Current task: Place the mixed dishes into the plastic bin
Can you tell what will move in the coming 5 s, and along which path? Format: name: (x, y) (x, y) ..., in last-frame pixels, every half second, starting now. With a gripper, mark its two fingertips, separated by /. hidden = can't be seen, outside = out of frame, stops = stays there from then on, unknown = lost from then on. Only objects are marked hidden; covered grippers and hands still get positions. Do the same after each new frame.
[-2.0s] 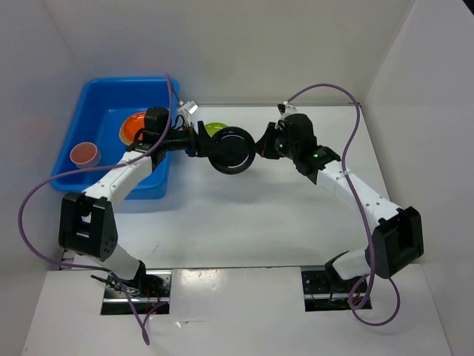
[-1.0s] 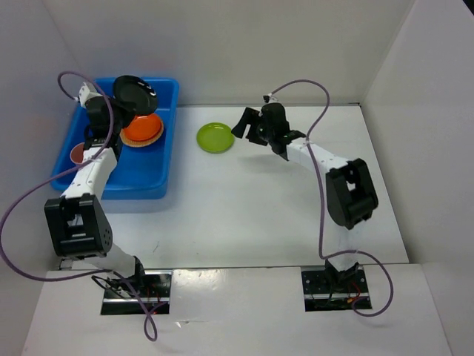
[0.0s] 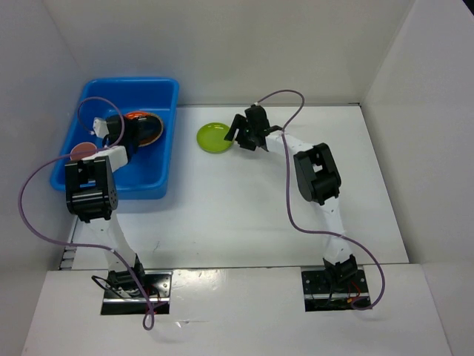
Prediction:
green plate: (216, 137) (216, 137) (216, 137) (216, 137) (216, 137) (215, 138) (215, 139) (222, 126) (216, 86) (203, 96) (192, 105)
robot's left gripper: (137, 140)/(141, 123) (116, 124)/(124, 102) (122, 117)/(135, 99) (117, 114)/(132, 98) (121, 121)/(136, 105) (120, 121)/(135, 105) (120, 121)/(135, 105) (136, 117)/(152, 106) (160, 118)/(171, 115) (160, 104)/(169, 108) (162, 109)/(170, 110)
robot's right gripper: (226, 139)/(240, 145) (221, 133)/(235, 139) (220, 133)/(231, 137) (219, 129)/(232, 132) (227, 139)/(240, 142) (227, 142)/(236, 146) (230, 142)/(230, 142) (241, 126)/(241, 126) (235, 84)/(235, 84) (228, 94)/(228, 94) (217, 102)/(217, 102)

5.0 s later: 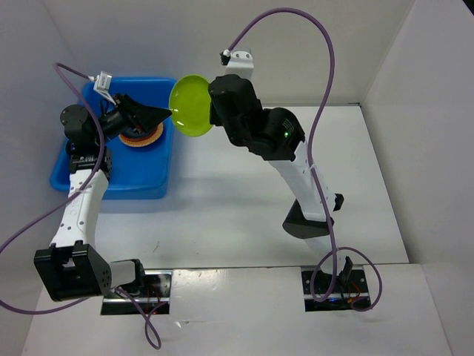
green plate: (193, 105) (184, 107) (181, 109) (156, 92) (142, 103) (145, 111) (139, 118) (137, 123) stops
robot's left gripper: (162, 108)/(170, 110) (168, 114)/(172, 114) (174, 117)/(174, 117) (142, 102)/(142, 102) (136, 115)/(136, 115) (137, 114)/(137, 114) (134, 130)/(134, 130) (127, 135)/(134, 122) (116, 130)/(130, 113) (129, 109)/(152, 101) (155, 142)/(177, 144)
robot's right gripper: (217, 102)/(217, 102) (208, 103)/(208, 103) (210, 104)/(210, 104) (210, 106)/(242, 105) (266, 140)/(300, 141) (264, 154)/(293, 156) (265, 154)/(292, 158) (255, 158)/(282, 160) (249, 152)/(276, 156) (246, 147)/(273, 152) (270, 128)/(295, 136)

